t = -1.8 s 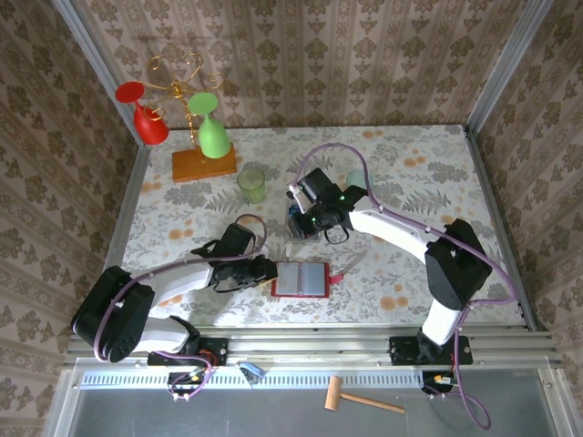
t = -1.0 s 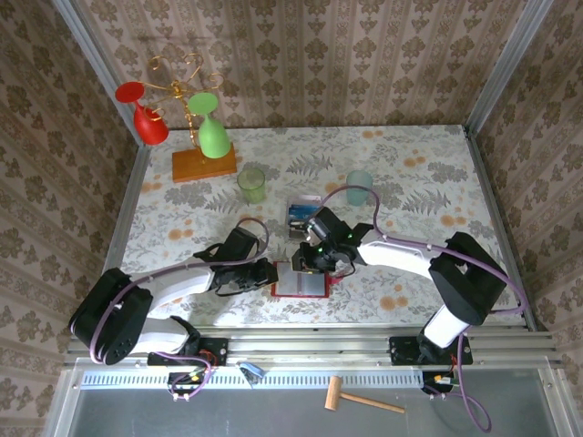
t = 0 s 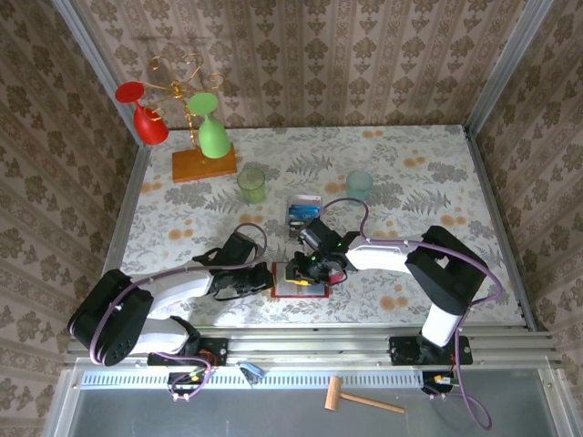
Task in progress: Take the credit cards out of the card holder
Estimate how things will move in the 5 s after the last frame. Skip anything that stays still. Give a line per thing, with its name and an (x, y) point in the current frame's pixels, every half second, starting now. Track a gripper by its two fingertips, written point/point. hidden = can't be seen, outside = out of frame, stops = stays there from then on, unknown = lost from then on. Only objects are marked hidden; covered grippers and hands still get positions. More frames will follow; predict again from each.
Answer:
robot's left gripper: (272, 285)/(273, 284) (272, 285)/(273, 284) (272, 285)/(273, 284) (272, 285)/(273, 284) (272, 285)/(273, 285) (273, 280)/(276, 279) (277, 276)/(284, 273) (281, 278)/(287, 274) (284, 275)/(289, 273) (290, 268)/(294, 266) (306, 268)/(310, 266)
robot's right gripper: (288, 279)/(295, 281) (291, 281)/(299, 282) (286, 279)/(293, 281) (287, 281)/(293, 282) (293, 281)/(299, 282) (293, 280)/(298, 282) (293, 278)/(298, 280) (293, 278)/(298, 280) (294, 278)/(300, 281) (310, 260)/(317, 263) (319, 262)/(326, 265)

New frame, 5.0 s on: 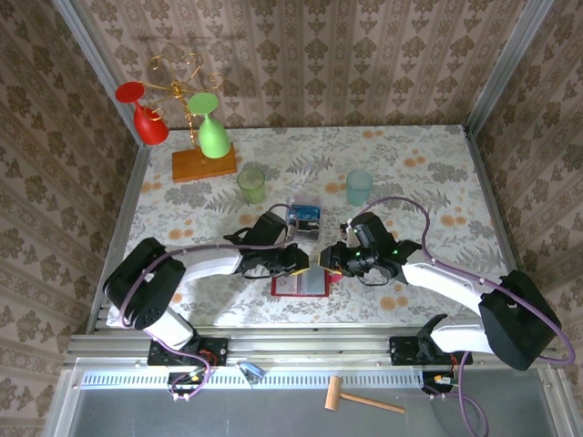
robot's left gripper: (306, 268)/(309, 266) (311, 268)/(320, 263) (307, 265)/(316, 260) (290, 268)/(298, 264) (282, 277)/(287, 275) (280, 282)/(283, 280) (278, 283)/(282, 281) stops
robot's right gripper: (319, 262)/(326, 265) (321, 263)/(328, 266) (320, 263)/(326, 266) (306, 267)/(312, 270) (294, 271)/(299, 273) (290, 275)/(295, 276) (290, 278)/(295, 279) (293, 279)/(299, 280) (297, 279)/(302, 280) stops

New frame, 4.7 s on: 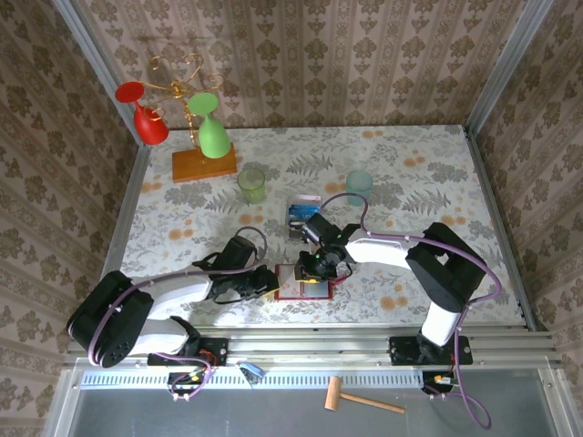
robot's left gripper: (275, 288)/(279, 286) (275, 275)/(278, 274) (280, 276)/(282, 275) (279, 277)/(281, 276) (279, 278)/(281, 277) (278, 278)/(280, 277) (278, 278)/(280, 277) (285, 282)/(285, 282) (283, 285)/(284, 285) stops

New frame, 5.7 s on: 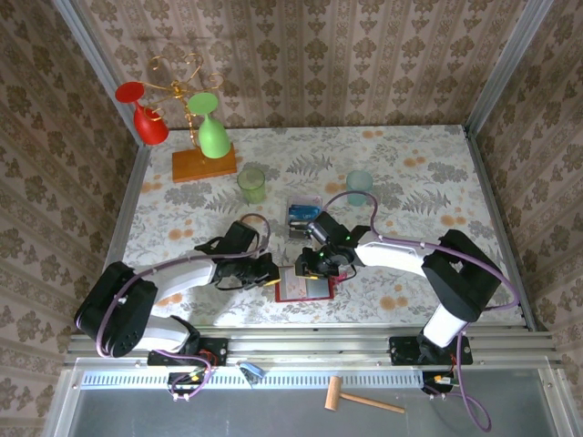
pale pink credit card: (295, 283) (295, 283) (295, 283) (295, 283) (295, 283) (297, 281) (304, 280) stops
robot's right gripper: (298, 273)/(305, 274) (300, 275)/(307, 276) (301, 278)/(308, 280) (300, 279)/(305, 280) (301, 279)/(304, 280) (304, 278)/(304, 278) (312, 276)/(312, 276) (317, 276)/(317, 276) (316, 276)/(317, 277) (311, 278)/(314, 278) (310, 279)/(312, 280)

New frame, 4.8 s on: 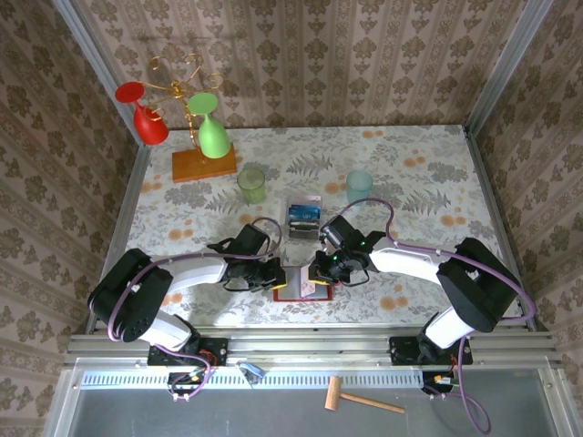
pale pink credit card: (308, 280) (308, 280) (309, 276) (316, 262) (319, 249) (314, 218) (310, 197) stops
robot's left gripper: (285, 283)/(285, 283) (285, 283)/(285, 283) (283, 277)/(284, 277) (272, 272)/(275, 271) (265, 273)/(267, 271) (255, 272)/(260, 269) (251, 274)/(256, 270) (249, 275)/(255, 271) (247, 273)/(253, 269) (246, 272)/(251, 268) (234, 260)/(242, 255)
robot's right gripper: (310, 279)/(313, 280) (311, 278)/(312, 279) (314, 272)/(314, 272) (321, 261)/(321, 261) (323, 246)/(323, 246) (319, 214)/(319, 214) (314, 193)/(314, 193) (311, 191)/(311, 191) (312, 199)/(312, 198) (313, 195)/(314, 190) (322, 199)/(328, 187)

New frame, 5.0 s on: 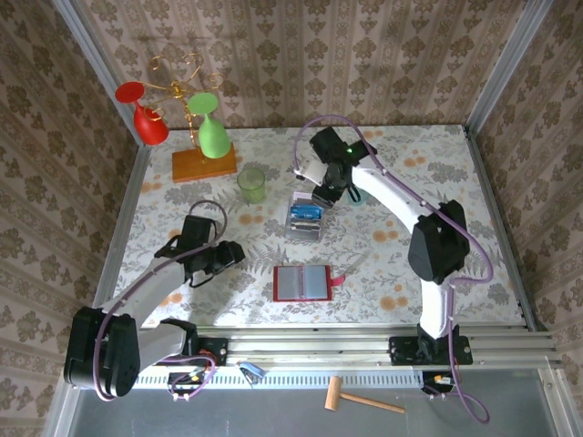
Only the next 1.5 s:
robot's left gripper: (233, 260)/(242, 255) (198, 250)/(227, 239) (163, 234)/(197, 227) (165, 221)/(197, 216)
robot's right gripper: (322, 200)/(329, 188) (343, 219)/(368, 198) (384, 217)/(416, 212) (392, 203)/(424, 204)

